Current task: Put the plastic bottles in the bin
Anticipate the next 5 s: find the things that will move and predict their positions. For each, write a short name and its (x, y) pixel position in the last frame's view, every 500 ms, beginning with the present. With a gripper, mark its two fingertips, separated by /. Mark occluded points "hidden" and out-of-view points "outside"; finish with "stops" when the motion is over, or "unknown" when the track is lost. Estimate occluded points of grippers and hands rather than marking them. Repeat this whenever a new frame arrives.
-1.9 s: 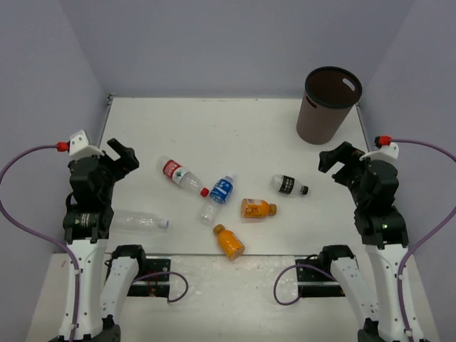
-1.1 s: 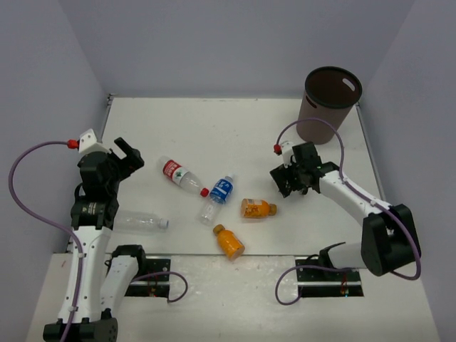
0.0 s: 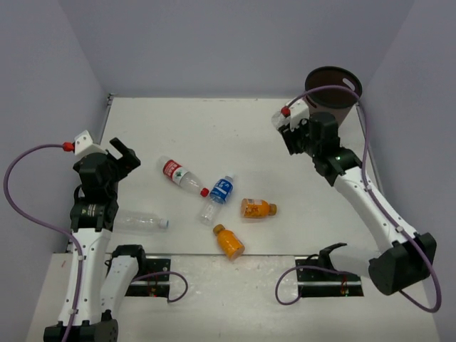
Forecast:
small clear bottle with black label: (290, 130) (347, 48) hidden hidden hidden hidden hidden hidden hidden hidden hidden
orange bottle: (258, 209) (258, 209) (258, 209) (258, 209) (258, 209) (258, 209) (258, 203) (283, 135) (323, 90) (332, 81) hidden
robot's left gripper: (108, 165)/(132, 151) (107, 167)/(130, 151) (107, 168)/(130, 153) (111, 168)/(135, 154) (111, 172)/(135, 158) (113, 175)/(136, 160) (112, 175)/(135, 160) (111, 175)/(135, 160) (108, 177)/(132, 161) stops
robot's right gripper: (286, 138)/(297, 131) (338, 50)/(353, 53) (324, 64)/(349, 74) (315, 85)/(344, 86) (263, 177)/(283, 161) (249, 220)/(262, 199) (252, 214)/(258, 203) (272, 141)/(288, 133) (340, 28)/(359, 33) (323, 59)/(347, 70) (325, 56)/(349, 68)

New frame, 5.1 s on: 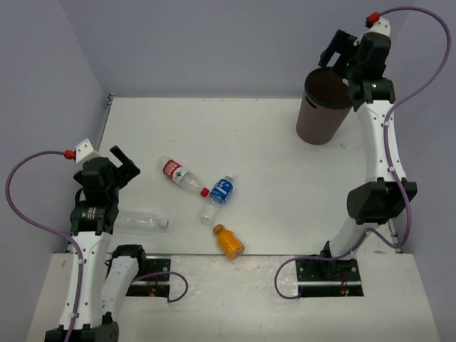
orange bottle: (229, 242) (229, 242) (229, 242) (228, 242) (228, 241) (234, 222) (283, 130) (326, 60) (335, 68) (332, 92) (331, 105)
robot's left gripper: (107, 177)/(131, 161) (113, 180)/(135, 164) (119, 182)/(141, 166) stops
robot's right gripper: (322, 55)/(347, 65) (258, 146)/(282, 136) (224, 248)/(239, 229) (215, 251)/(233, 234) (217, 246)/(231, 235) (223, 226)/(236, 214) (279, 115)/(298, 113) (319, 49)/(337, 54) (329, 55)/(352, 65) (333, 55)/(358, 67) (310, 69)/(337, 76)

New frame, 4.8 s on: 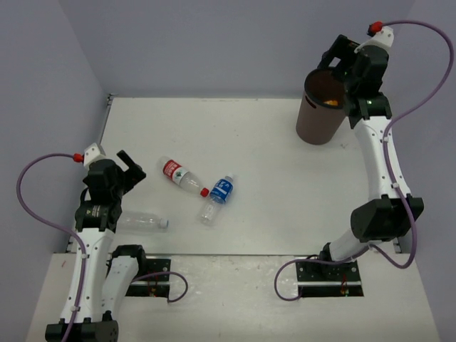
clear bottle with blue label: (217, 199) (217, 199) (217, 199) (223, 199) (234, 196) (265, 152) (323, 73) (342, 51) (329, 77) (321, 92) (321, 92)
robot's left gripper: (117, 183)/(139, 167) (118, 186)/(140, 170) (119, 188)/(141, 171) (119, 188)/(140, 172) (119, 188)/(140, 172) (129, 184)/(150, 170) (142, 180)/(162, 169) (144, 177)/(164, 167) (143, 179)/(163, 168) (160, 179)/(180, 168) (165, 181)/(185, 169)
robot's right gripper: (325, 54)/(351, 65) (262, 125)/(288, 125) (221, 186)/(245, 186) (212, 197)/(236, 198) (223, 195)/(237, 196) (250, 153)/(264, 155) (324, 54)/(341, 60) (339, 46)/(359, 56) (328, 67)/(354, 77) (285, 128)/(309, 133) (283, 169)/(306, 175)

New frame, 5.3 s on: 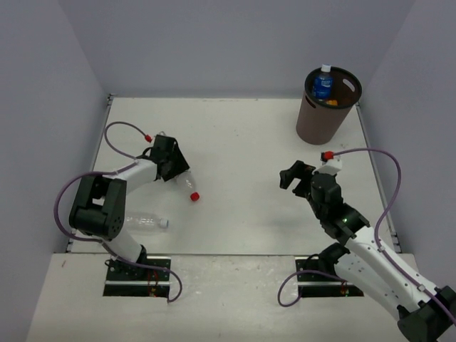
clear bottle with red label: (180, 173) (199, 171) (223, 170) (230, 174) (233, 172) (281, 114) (326, 61) (344, 53) (340, 76) hidden (336, 97)
robot's left gripper: (175, 174)/(187, 168) (190, 161)/(198, 158) (222, 164)/(231, 165) (230, 170)/(239, 170) (225, 167)/(244, 167) (201, 166)/(223, 161) (161, 187)/(182, 174) (149, 198)/(170, 182) (151, 204)/(172, 189) (148, 216)/(168, 198) (140, 227)/(155, 205)
robot's right gripper: (281, 172)/(304, 178) (257, 185)/(276, 182) (223, 202)/(238, 191) (215, 192)/(230, 185) (223, 185)/(231, 182) (253, 158)/(263, 158) (309, 61)/(320, 65) (333, 59)/(344, 64) (330, 70)/(354, 79) (310, 69)/(338, 75) (294, 89)/(321, 92)

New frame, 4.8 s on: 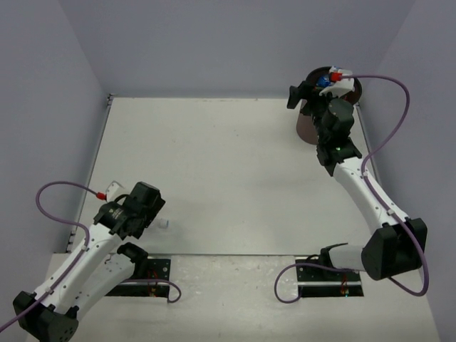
clear unlabelled bottle: (139, 222) (139, 222) (138, 216) (151, 187) (207, 185) (252, 189) (255, 194) (259, 188) (310, 103) (334, 63) hidden
robot's left gripper: (142, 225)/(159, 203) (138, 229)/(152, 206) (137, 228)/(148, 208) (152, 199)/(160, 190) (234, 194)/(240, 202) (253, 198)/(257, 208) (257, 205)/(260, 215) (245, 193)/(256, 213) (176, 166)/(200, 166) (169, 170)/(194, 167) (168, 170)/(193, 167)
robot's right gripper: (292, 87)/(318, 90) (298, 88)/(325, 91) (300, 89)/(328, 92) (291, 113)/(315, 115) (261, 177)/(274, 173) (250, 195)/(257, 184) (252, 187)/(258, 179) (255, 178)/(262, 173) (308, 79)/(327, 81) (328, 43)/(345, 51) (327, 57)/(350, 68)

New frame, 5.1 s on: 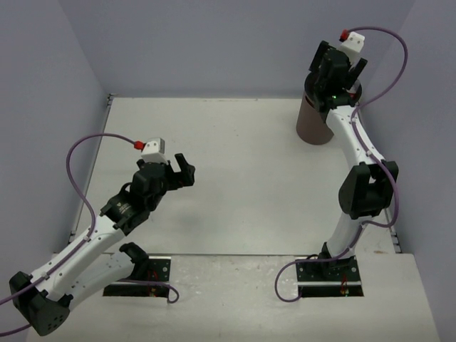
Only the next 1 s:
robot's left gripper: (168, 170)/(193, 167) (166, 174)/(191, 170) (163, 184)/(187, 178)
robot's right gripper: (324, 59)/(349, 70) (319, 67)/(346, 75) (305, 130)/(329, 137)

